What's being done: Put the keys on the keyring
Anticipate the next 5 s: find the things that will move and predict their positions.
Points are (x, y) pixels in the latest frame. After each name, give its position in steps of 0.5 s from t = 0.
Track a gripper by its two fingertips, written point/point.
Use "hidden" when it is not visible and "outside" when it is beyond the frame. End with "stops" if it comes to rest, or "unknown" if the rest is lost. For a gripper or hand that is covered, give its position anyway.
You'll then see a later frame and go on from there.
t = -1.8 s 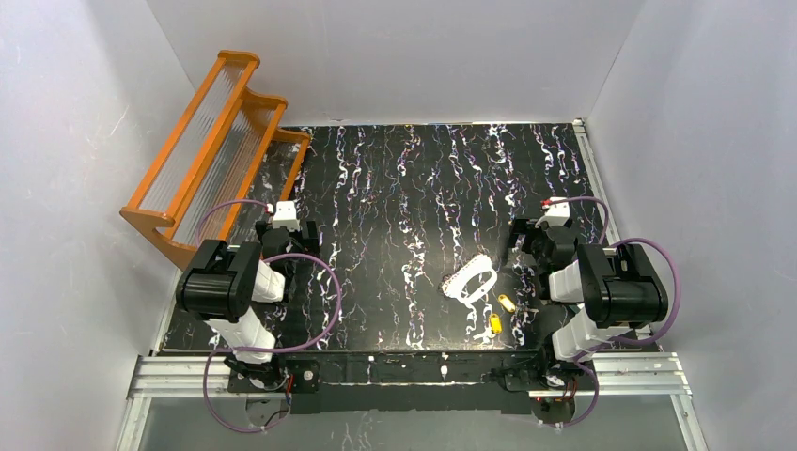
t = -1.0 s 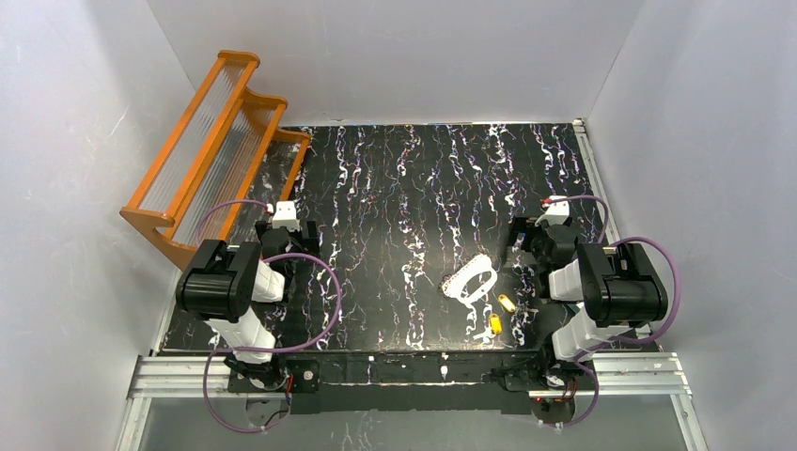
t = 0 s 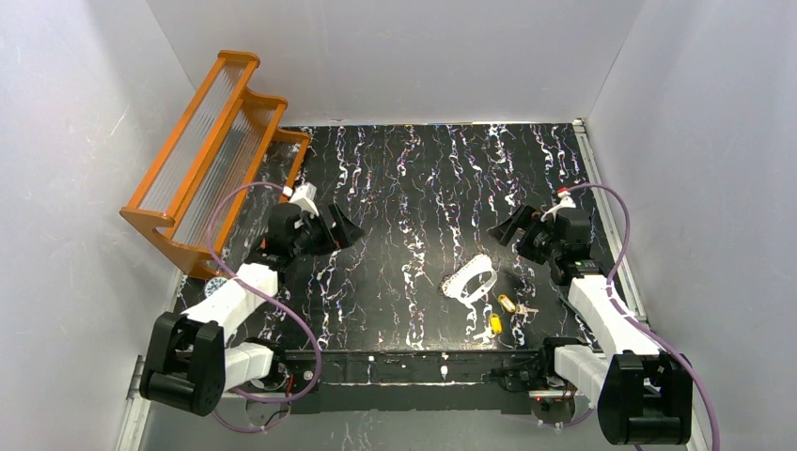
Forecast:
metal keyring plate: (470, 279) (468, 279) (465, 277) (455, 268) (456, 265) (455, 265) (448, 264) (448, 265) (442, 272) (435, 280) (435, 280)
robot's left gripper: (338, 239)/(364, 231) (381, 271)/(404, 266) (383, 249)/(406, 246) (371, 255)/(396, 250) (377, 270)/(398, 262) (379, 268)/(399, 259) (381, 271)/(400, 263) (394, 268)/(412, 263) (387, 266)/(406, 263) stops
robot's right gripper: (491, 231)/(515, 244) (454, 271)/(475, 281) (455, 262)/(480, 271) (431, 256)/(457, 259) (456, 253)/(481, 259) (459, 259)/(479, 268) (447, 267)/(466, 274) (446, 242)/(469, 247) (434, 248)/(450, 252) (432, 254)/(448, 256) (438, 257)/(448, 259)

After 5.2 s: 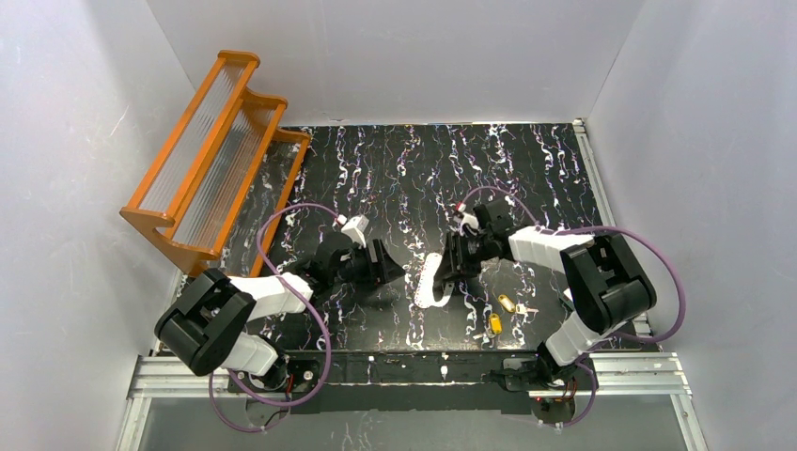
robot's right gripper: (434, 278)/(442, 280) (427, 297)/(433, 298) (423, 304)/(428, 304) (422, 304)/(424, 304) (421, 298)/(421, 298) (425, 292)/(425, 292) (425, 294)/(430, 292) (424, 294)/(426, 294) (424, 299)/(428, 298) (425, 300)/(425, 300) (425, 277)/(425, 277)

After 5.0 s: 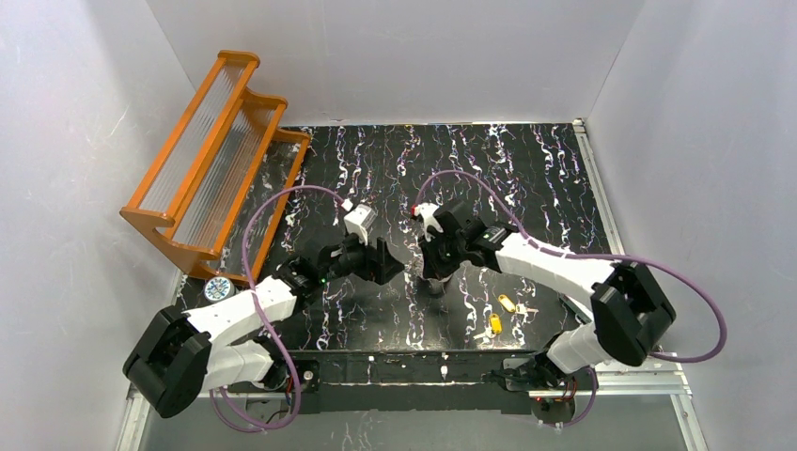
metal keyring plate: (432, 278) (415, 283) (411, 286) stops
robot's left gripper: (385, 255)/(404, 265) (400, 249)/(409, 271) (409, 255)/(412, 268) (414, 263)/(416, 274) (415, 270)/(416, 274) (415, 269)/(416, 273) (414, 268)/(415, 272) (416, 270)/(417, 272) (411, 264)/(412, 266) stops
robot's right gripper: (425, 275)/(425, 275) (420, 265)/(420, 265) (419, 270)/(419, 270) (418, 272)/(418, 272) (417, 273)/(417, 273) (417, 272)/(417, 272) (417, 272)/(417, 272) (418, 272)/(418, 272) (414, 281)/(419, 259) (413, 280)/(418, 259) (417, 286)/(417, 282)

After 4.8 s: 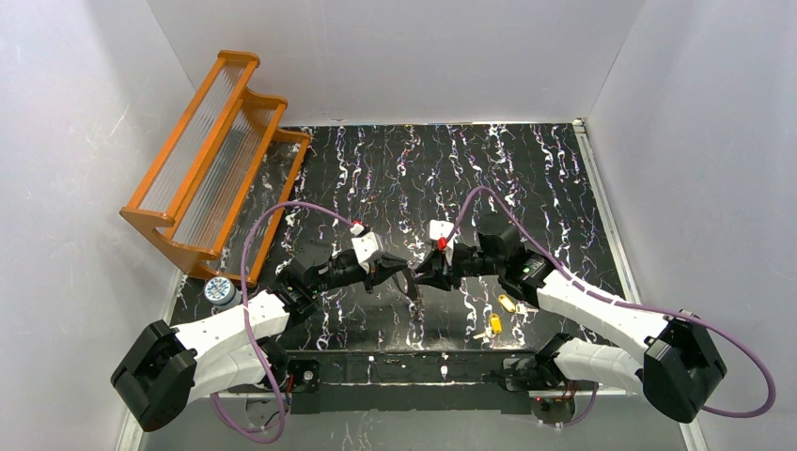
robot's left gripper: (408, 262)/(408, 264) (407, 264)/(407, 266) (403, 269)/(404, 272) (405, 271)/(405, 274) (405, 272)/(406, 274) (400, 258)/(407, 286) (397, 256)/(404, 278) (403, 265)/(406, 276) (410, 269)/(412, 277) stops
robot's right gripper: (413, 280)/(414, 271) (420, 277)/(420, 269) (412, 278)/(412, 268) (407, 277)/(407, 272) (407, 275)/(406, 272) (408, 267)/(408, 267) (413, 259)/(413, 259) (414, 272)/(414, 272) stops

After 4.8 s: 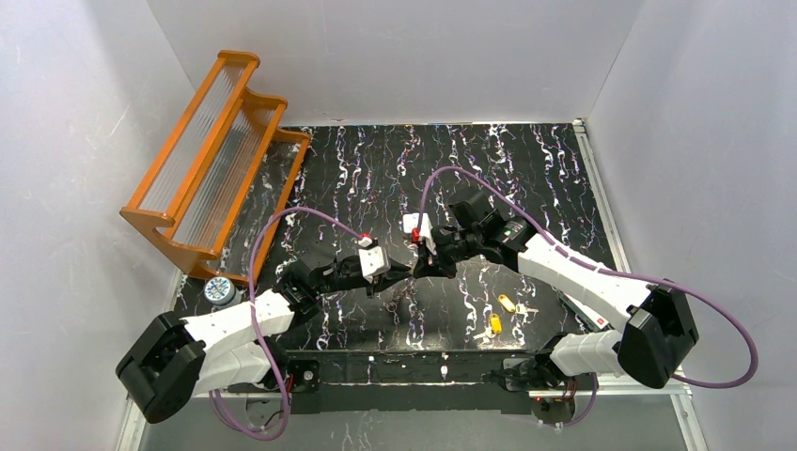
metal keyring plate: (412, 285) (410, 283) (408, 281) (405, 282) (401, 283) (398, 283) (396, 284) (398, 284) (402, 277) (409, 278) (410, 279)
robot's left gripper: (410, 268)/(412, 273) (412, 270)/(412, 272) (412, 267)/(412, 270) (398, 268)/(399, 271) (395, 270)/(396, 273) (396, 268)/(396, 270) (397, 268)/(398, 271) (397, 268)/(398, 271) (395, 257)/(402, 278) (401, 265)/(405, 276) (409, 268)/(410, 274)
robot's right gripper: (412, 275)/(412, 275) (413, 276)/(413, 276) (413, 278)/(412, 270) (415, 283)/(417, 249) (413, 282)/(412, 264) (404, 277)/(403, 266) (399, 274)/(399, 270) (398, 271)/(398, 271) (402, 264)/(402, 264) (411, 269)/(411, 269) (410, 271)/(410, 271)

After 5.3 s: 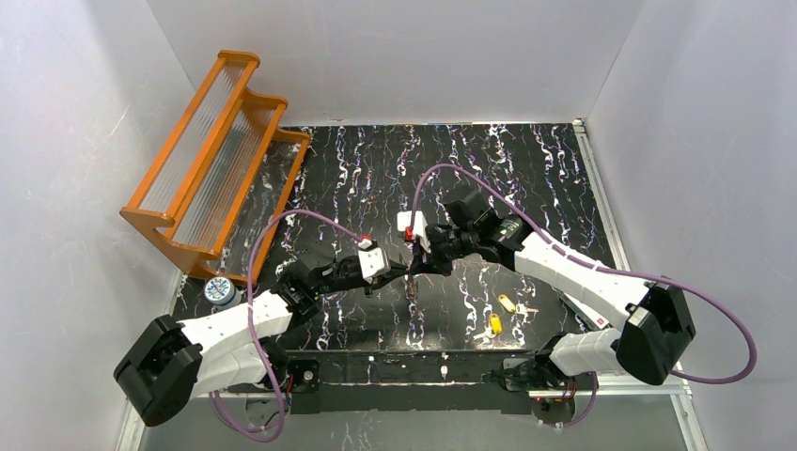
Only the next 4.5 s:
robot's left gripper: (409, 269)/(409, 272) (403, 263)/(404, 265) (396, 263)/(397, 265) (397, 265)/(398, 267) (397, 265)/(398, 268) (398, 266)/(399, 268) (398, 266)/(399, 269) (394, 252)/(402, 272) (403, 257)/(407, 270) (411, 262)/(411, 266)
robot's right gripper: (410, 271)/(410, 271) (418, 285)/(421, 257) (410, 267)/(411, 255) (401, 276)/(400, 264) (400, 269)/(399, 258) (401, 266)/(401, 257) (398, 266)/(398, 266) (402, 258)/(402, 258) (411, 262)/(411, 262) (411, 264)/(411, 264)

